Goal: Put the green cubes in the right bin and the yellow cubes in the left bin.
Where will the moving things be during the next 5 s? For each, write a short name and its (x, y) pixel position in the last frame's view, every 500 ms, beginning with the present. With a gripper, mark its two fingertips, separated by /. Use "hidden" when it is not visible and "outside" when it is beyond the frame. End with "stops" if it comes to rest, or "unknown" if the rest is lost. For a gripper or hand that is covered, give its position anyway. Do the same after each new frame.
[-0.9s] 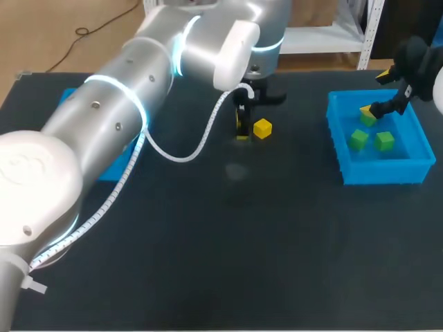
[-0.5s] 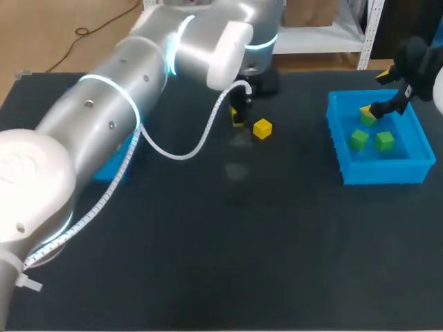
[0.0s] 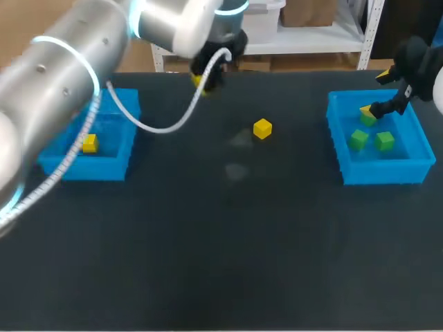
yellow cube: (201, 83) (120, 89) (69, 129) (70, 151) (70, 151) (70, 151) (70, 151) hidden hidden hidden (70, 151)
yellow cube: (262, 129) (262, 129) (262, 129) (262, 129) (262, 129) (262, 129) (262, 129) (262, 129) (261, 126) (220, 92) (154, 80)
robot's left gripper: (198, 82)/(204, 92) (113, 90)/(124, 98) (59, 130)/(74, 137) (65, 118)/(100, 137) (145, 83)/(171, 112) (210, 102)/(226, 131) (245, 108)/(261, 131) (255, 115)/(271, 137) (256, 124)/(265, 137) (234, 91)/(241, 99) (139, 69)/(151, 76)

